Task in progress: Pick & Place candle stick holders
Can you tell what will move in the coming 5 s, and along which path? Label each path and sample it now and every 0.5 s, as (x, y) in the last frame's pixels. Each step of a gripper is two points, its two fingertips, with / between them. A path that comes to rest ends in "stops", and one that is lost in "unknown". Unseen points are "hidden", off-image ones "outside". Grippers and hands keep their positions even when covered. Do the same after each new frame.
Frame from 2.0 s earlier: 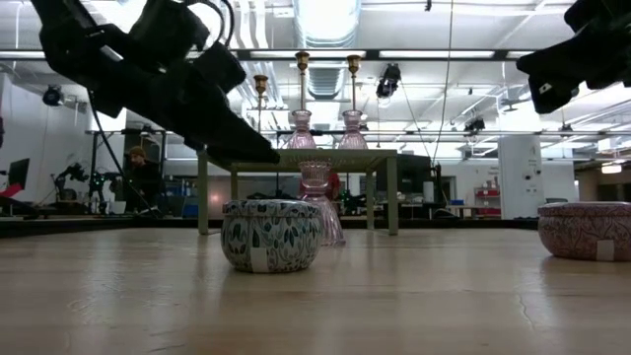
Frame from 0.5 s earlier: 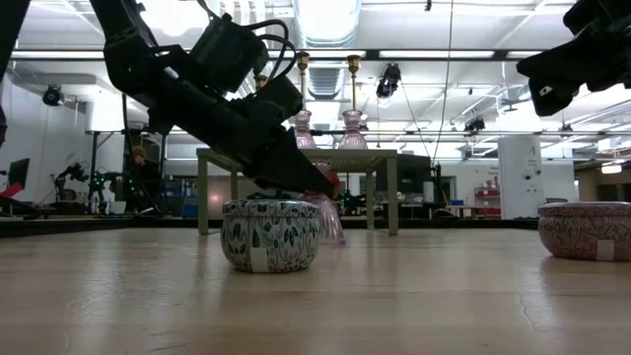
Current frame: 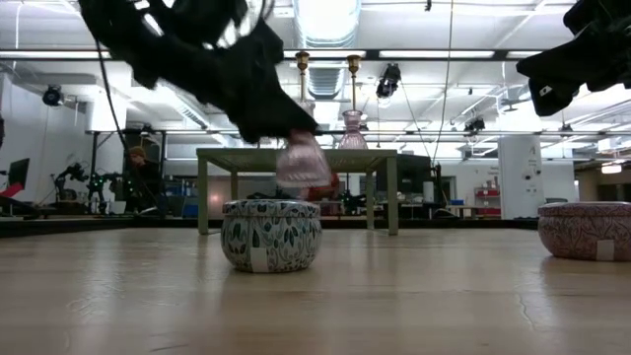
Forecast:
pink glass candlestick holder: (302, 154) (261, 84) (249, 120) (255, 133) (256, 133) (258, 132) stops
robot's left gripper: (316, 136)/(317, 130) (266, 72)/(274, 66) (254, 106)/(263, 104) (260, 126)/(269, 125) (260, 127)/(270, 125) (257, 122)/(274, 119) (251, 89)/(264, 80) (239, 86)/(246, 73) (246, 89)/(248, 85) (268, 109)/(268, 109) (269, 128)/(269, 128)
robot's right gripper: (519, 69)/(518, 69) (519, 71)/(519, 71) (519, 72)/(519, 72) (519, 72)/(519, 72) (519, 72)/(519, 72) (519, 72)/(519, 72) (519, 72)/(519, 72) (519, 72)/(519, 72) (518, 72)/(518, 72) (517, 83)/(517, 83) (518, 83)/(517, 83)

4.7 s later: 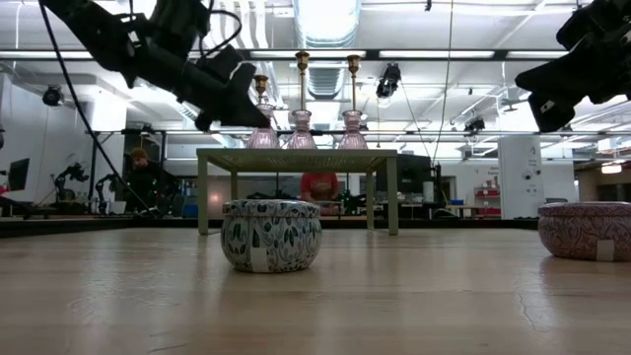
pink patterned round tin: (593, 232) (593, 232) (593, 232) (593, 232) (593, 232) (593, 232) (593, 232) (593, 232) (593, 232) (574, 216) (530, 177)
robot's left gripper: (269, 123)/(270, 123) (267, 129)/(267, 129) (273, 112)/(273, 111) (238, 72)/(238, 72) (183, 86)/(183, 86) (179, 90)/(178, 89) stops
robot's right gripper: (517, 82)/(517, 83) (518, 83)/(517, 83) (516, 70)/(516, 70) (522, 42)/(522, 42) (519, 21)/(511, 34) (544, 85)/(523, 109) (596, 134)/(550, 153) (606, 189)/(551, 195) (629, 233)/(568, 230) (619, 234)/(567, 230) (556, 175)/(519, 185)

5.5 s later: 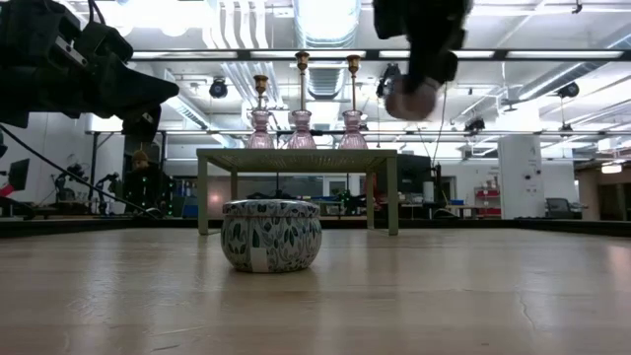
pink patterned round tin: (411, 98) (378, 112) (364, 127) (358, 136) stops
robot's left gripper: (179, 91)/(178, 90) (179, 91)/(178, 90) (179, 91)/(178, 90) (179, 91)/(178, 90) (179, 91)/(178, 90) (179, 91)/(178, 90) (179, 91)/(178, 91) (179, 91)/(178, 91) (179, 91)/(178, 91) (184, 81)/(183, 80) (188, 49)/(187, 47)
robot's right gripper: (414, 92)/(416, 110) (370, 107)/(386, 121) (356, 125)/(374, 133) (348, 135)/(367, 143) (348, 137)/(367, 143) (357, 126)/(376, 134) (407, 59)/(408, 79) (600, 26)/(530, 75) outside outside/(623, 76) (510, 25)/(510, 25)

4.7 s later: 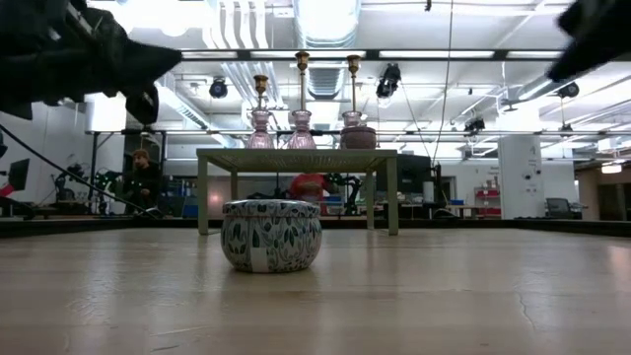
green leaf-patterned round tin: (271, 236) (271, 236) (271, 236) (271, 236) (271, 236) (271, 236) (273, 236) (315, 178) (318, 154) (309, 142) (301, 133)
robot's left gripper: (184, 60)/(184, 59) (197, 42)/(191, 31) (226, 71)/(200, 36) (272, 93)/(233, 57) (288, 174)/(264, 161) (282, 223)/(258, 220) (290, 232)/(269, 235) (324, 189)/(323, 183) (314, 114)/(333, 98) (298, 130)/(319, 122) (292, 135)/(314, 128)
robot's right gripper: (561, 72)/(557, 74) (504, 22)/(504, 22) (506, 59)/(506, 59) (513, 60)/(513, 60) (513, 69)/(513, 69) stops

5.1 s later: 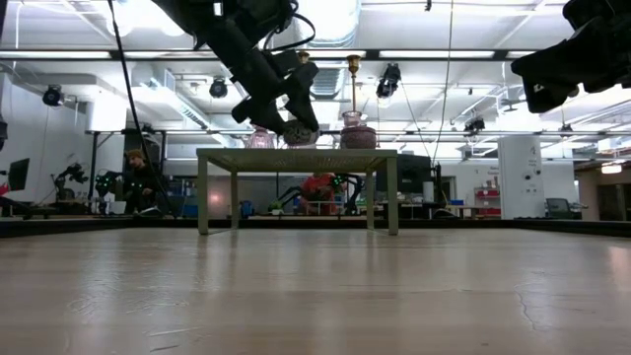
purple and white floral round tin: hidden hidden hidden hidden hidden hidden hidden hidden hidden (629, 240) (507, 240)
robot's left gripper: (292, 134)/(314, 128) (294, 141)/(316, 136) (294, 140)/(317, 135) (295, 129)/(319, 122) (300, 63)/(317, 39) (309, 47)/(324, 14) (346, 70)/(368, 35) (346, 69)/(369, 32) (346, 68)/(369, 29) (347, 67)/(369, 26) (346, 64)/(368, 20)
robot's right gripper: (513, 68)/(513, 68) (513, 68)/(513, 68) (513, 68)/(513, 68) (513, 68)/(513, 68) (513, 68)/(513, 68) (512, 47)/(511, 47) (584, 33)/(583, 34) outside outside outside outside/(613, 241)

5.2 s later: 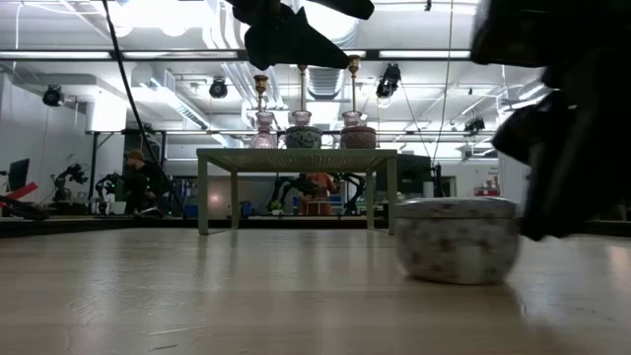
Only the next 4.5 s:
purple and white floral round tin: (457, 241) (347, 238) (327, 238) (327, 238) (327, 238) (328, 238) (323, 218) (296, 137) (272, 97) (263, 114)
robot's left gripper: (346, 63)/(366, 17) (344, 62)/(355, 7) (309, 101)/(292, 48) (312, 168)/(303, 146) (329, 202)/(330, 197) (337, 253)/(341, 273) (348, 254)/(351, 273) (317, 146)/(327, 133) (273, 105)/(295, 95) (249, 139)/(274, 137)
robot's right gripper: (553, 224)/(536, 228) (401, 240)/(398, 241) (467, 157)/(465, 159) (491, 51)/(491, 51) (513, 48)/(513, 48) (518, 44)/(518, 44) (525, 83)/(525, 83) (526, 87)/(526, 87) stops

